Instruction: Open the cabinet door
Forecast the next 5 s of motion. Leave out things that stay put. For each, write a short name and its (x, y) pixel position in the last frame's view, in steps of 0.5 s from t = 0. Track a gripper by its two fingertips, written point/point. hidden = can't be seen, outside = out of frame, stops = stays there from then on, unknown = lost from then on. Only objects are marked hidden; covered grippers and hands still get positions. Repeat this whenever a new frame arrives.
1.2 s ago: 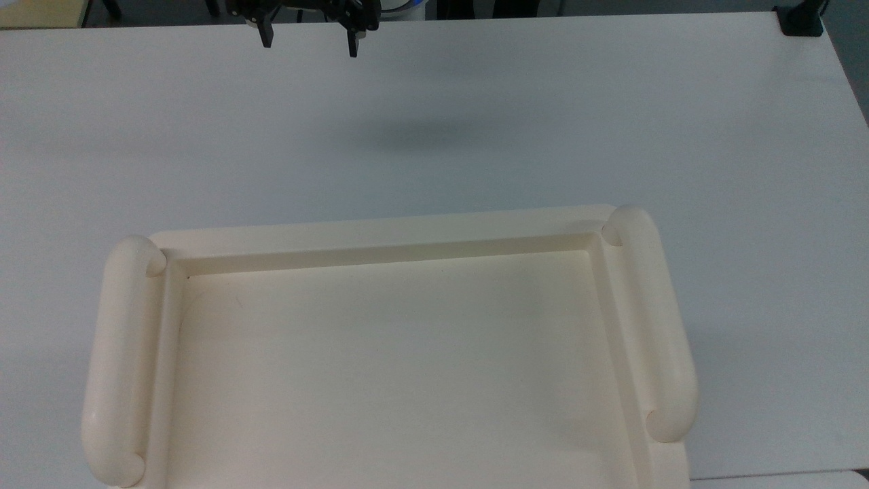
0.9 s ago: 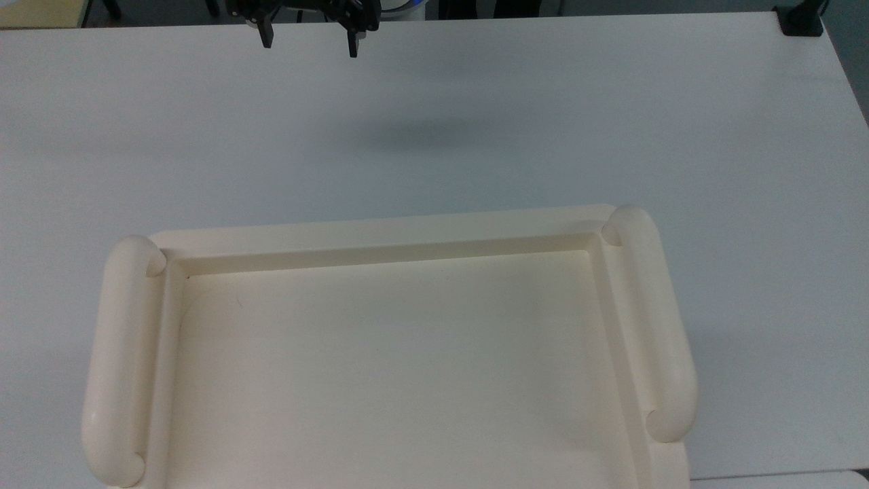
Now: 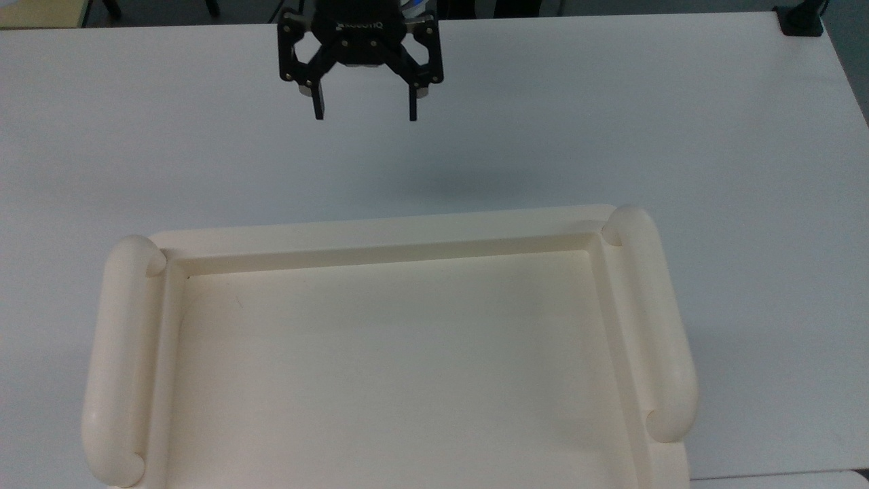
cream cabinet door: hidden hidden hidden hidden hidden hidden hidden hidden (363, 226) (340, 201) (323, 189)
gripper: (326, 114)/(410, 115) (380, 192)/(473, 186) (434, 223)/(527, 212) (465, 235)/(549, 224) (482, 250)/(552, 241) (505, 262)/(543, 257) (516, 261)/(531, 260) (503, 232)/(519, 231) (414, 150)/(468, 150) (340, 54)/(431, 57) (381, 25)/(480, 16)

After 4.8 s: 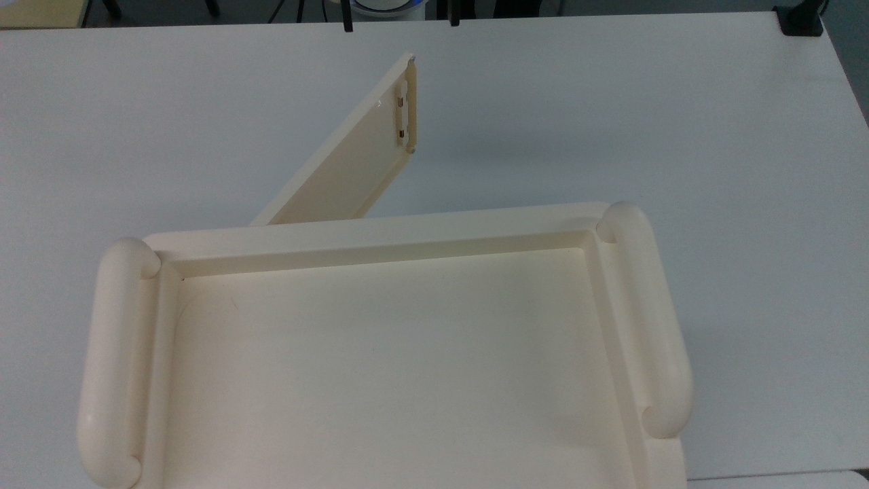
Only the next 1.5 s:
cream cabinet door: (327, 192) (314, 186) (276, 178) (191, 179)
gripper: (355, 29)/(451, 23) (419, 55)/(514, 42) (333, 81)/(426, 78) (331, 78)/(414, 76)

